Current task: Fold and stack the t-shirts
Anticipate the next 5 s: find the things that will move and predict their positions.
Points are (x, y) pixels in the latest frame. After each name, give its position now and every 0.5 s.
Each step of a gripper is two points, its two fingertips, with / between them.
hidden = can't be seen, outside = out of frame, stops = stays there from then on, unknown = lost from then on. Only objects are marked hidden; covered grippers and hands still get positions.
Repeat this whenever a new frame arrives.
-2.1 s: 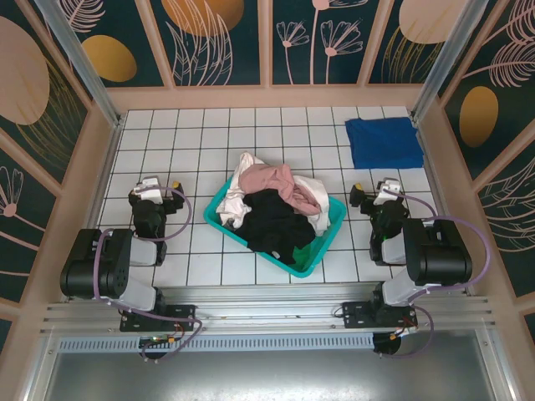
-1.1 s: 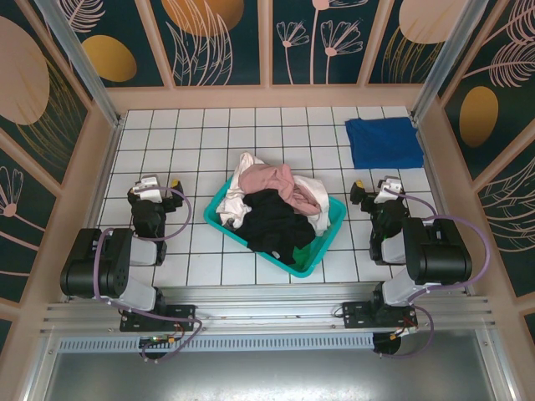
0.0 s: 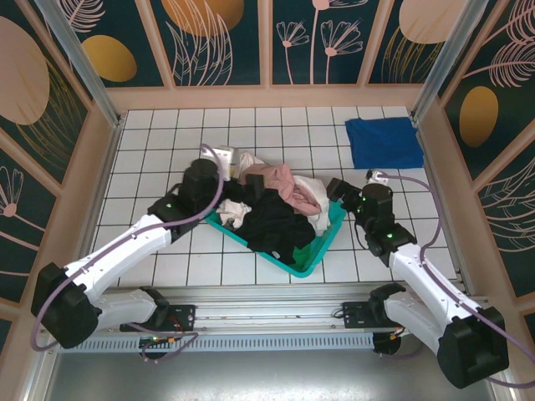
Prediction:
teal laundry basket: (275, 221) (275, 221) (276, 214) (256, 205) (240, 194) (225, 184) (209, 173) (181, 151) (164, 138) (164, 139) (153, 145)
pink printed t-shirt: (279, 187) (279, 187) (279, 182) (270, 186) (257, 177) (245, 168) (232, 160) (203, 141) (186, 131) (186, 132) (175, 135)
black t-shirt: (273, 225) (273, 225) (267, 219) (244, 211) (228, 197) (211, 184) (195, 170) (166, 147) (148, 134) (149, 135) (139, 142)
white t-shirt: (271, 196) (271, 196) (275, 190) (261, 185) (248, 176) (235, 166) (222, 156) (199, 138) (186, 127) (186, 128) (172, 132)
robot's left gripper: (233, 165)/(261, 169) (219, 217)/(241, 210) (214, 198)/(233, 190) (193, 145)/(215, 137) (272, 188)/(292, 194) (296, 208)/(315, 212) (247, 184)/(252, 185) (185, 152)/(187, 152) (165, 153)/(169, 153) (168, 158)/(185, 159) (174, 163)/(187, 165)
robot's right gripper: (335, 180)/(362, 188) (316, 187)/(341, 188) (310, 192)/(331, 192) (278, 191)/(296, 194) (325, 167)/(348, 174) (355, 185)/(376, 196) stops

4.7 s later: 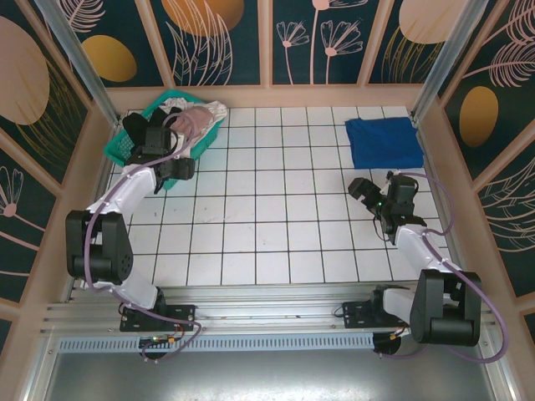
teal laundry basket: (165, 140) (146, 148) (132, 153) (125, 151) (119, 149) stops
pink printed t-shirt: (186, 132) (168, 137) (154, 140) (147, 139) (140, 138) (140, 137) (140, 137) (131, 94) (144, 64) (245, 120) (274, 159)
black t-shirt: (149, 135) (132, 147) (120, 153) (114, 152) (108, 151) (108, 151) (108, 151) (111, 150) stops
white t-shirt: (186, 129) (164, 135) (148, 138) (141, 137) (134, 135) stops
robot's left gripper: (171, 159)/(189, 161) (180, 163)/(184, 164) (167, 167)/(171, 167) (155, 162)/(159, 162) (144, 144)/(165, 141) (141, 126)/(158, 121) (134, 111)/(149, 106) (130, 83)/(130, 83) outside (201, 57)/(211, 55) (223, 151)/(244, 147)
robot's right gripper: (355, 183)/(376, 195) (355, 183)/(376, 195) (355, 183)/(376, 194) (355, 183)/(376, 194) (351, 181)/(372, 192) (341, 183)/(362, 190) (340, 183)/(360, 190) (337, 177)/(356, 182) (332, 174)/(350, 178) (324, 168)/(341, 168) (314, 180)/(332, 183)

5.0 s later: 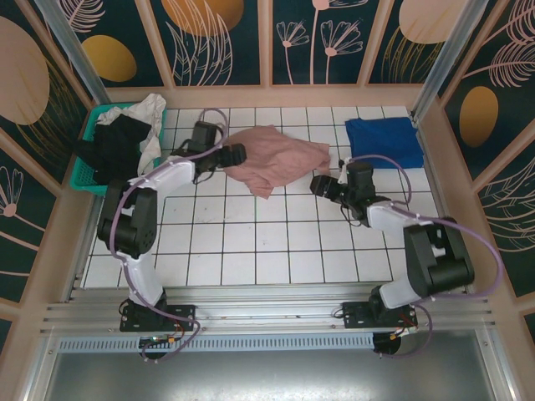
pink printed t-shirt: (274, 159) (274, 159) (272, 156) (268, 165) (267, 181) (267, 181) (267, 176) (264, 169) (253, 134) (238, 119) (250, 158)
robot's left gripper: (222, 151)/(243, 146) (242, 169)/(255, 168) (236, 144)/(236, 144) (211, 118)/(218, 117) (208, 171)/(225, 169) (222, 197)/(233, 196) (227, 187)/(227, 187) (190, 144)/(190, 144) (155, 54)/(156, 54) (134, 105)/(134, 104) (184, 199)/(184, 199)
robot's right gripper: (315, 180)/(333, 183) (306, 159)/(321, 161) (322, 151)/(322, 151) (326, 111)/(326, 111) (301, 145)/(316, 144) (295, 198)/(309, 197) (300, 185)/(302, 185) (323, 149)/(323, 149) (351, 75)/(352, 75) (358, 136)/(359, 136) (334, 188)/(350, 192)

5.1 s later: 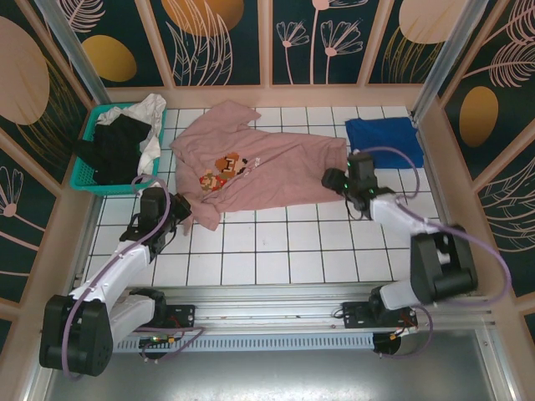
pink printed t-shirt: (252, 166) (252, 166) (252, 166) (250, 166) (253, 157) (249, 94) (262, 163) (271, 184) (273, 184) stops
robot's left gripper: (184, 196)/(184, 195) (171, 202)/(188, 190) (176, 213)/(190, 202) (179, 198)/(179, 198) (166, 152)/(166, 152) (152, 5)/(152, 5) (175, 180)/(176, 179) (177, 189)/(186, 183) (219, 150)/(233, 147) (217, 152)/(217, 152) (174, 152)/(175, 151)
robot's right gripper: (329, 175)/(345, 179) (295, 140)/(308, 140) (297, 144)/(300, 143) (299, 143)/(299, 143) (350, 141)/(350, 141) (370, 61)/(370, 61) (367, 166)/(367, 166) (349, 185)/(362, 190) (320, 180)/(333, 183) (340, 176)/(352, 182) (344, 177)/(356, 183)

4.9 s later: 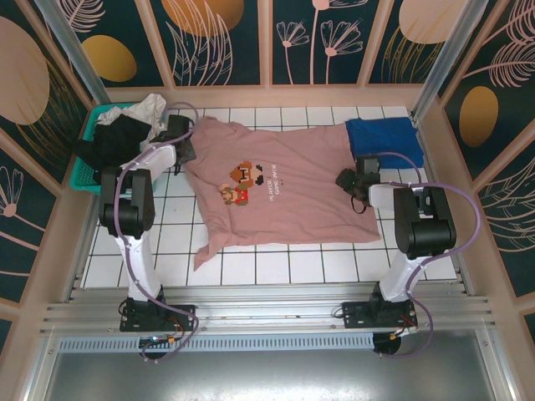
pink printed t-shirt: (277, 185) (276, 186) (275, 187) (269, 189) (264, 190) (264, 190) (264, 190) (265, 189) (266, 188) (266, 185) (267, 182)
robot's left gripper: (180, 149)/(181, 149) (171, 160)/(183, 156) (205, 199)/(217, 197) (196, 195)/(196, 195) (185, 205)/(197, 199) (187, 207)/(200, 201) (200, 225)/(212, 221) (199, 231)/(211, 227) (226, 231)/(242, 229) (227, 213)/(227, 213) (210, 191)/(211, 191)
robot's right gripper: (344, 177)/(356, 182) (342, 179)/(355, 184) (311, 192)/(326, 194) (321, 194)/(336, 196) (249, 255)/(252, 238) (234, 244)/(234, 239) (240, 247)/(239, 233) (246, 224)/(246, 224) (248, 206)/(248, 206) (257, 215)/(260, 205) (234, 245)/(238, 227)

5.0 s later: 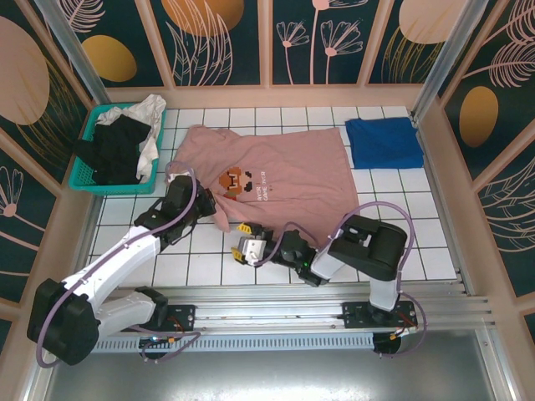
robot's left gripper: (210, 191)/(211, 191) (212, 189)/(213, 189) (212, 189)/(213, 189) (194, 189)/(211, 183) (186, 195)/(205, 189) (192, 199)/(200, 196) (178, 204)/(178, 204) (171, 205)/(178, 200) (203, 206)/(212, 203) (186, 212)/(195, 208) (200, 204)/(214, 201)
robot's right gripper: (233, 245)/(238, 226) (218, 236)/(224, 218) (222, 226)/(227, 212) (215, 229)/(215, 229) (229, 267)/(226, 248) (283, 202)/(299, 196) (311, 186)/(328, 186) (291, 202)/(309, 193) (268, 227)/(280, 210) (285, 222)/(299, 208) (283, 220)/(299, 204)

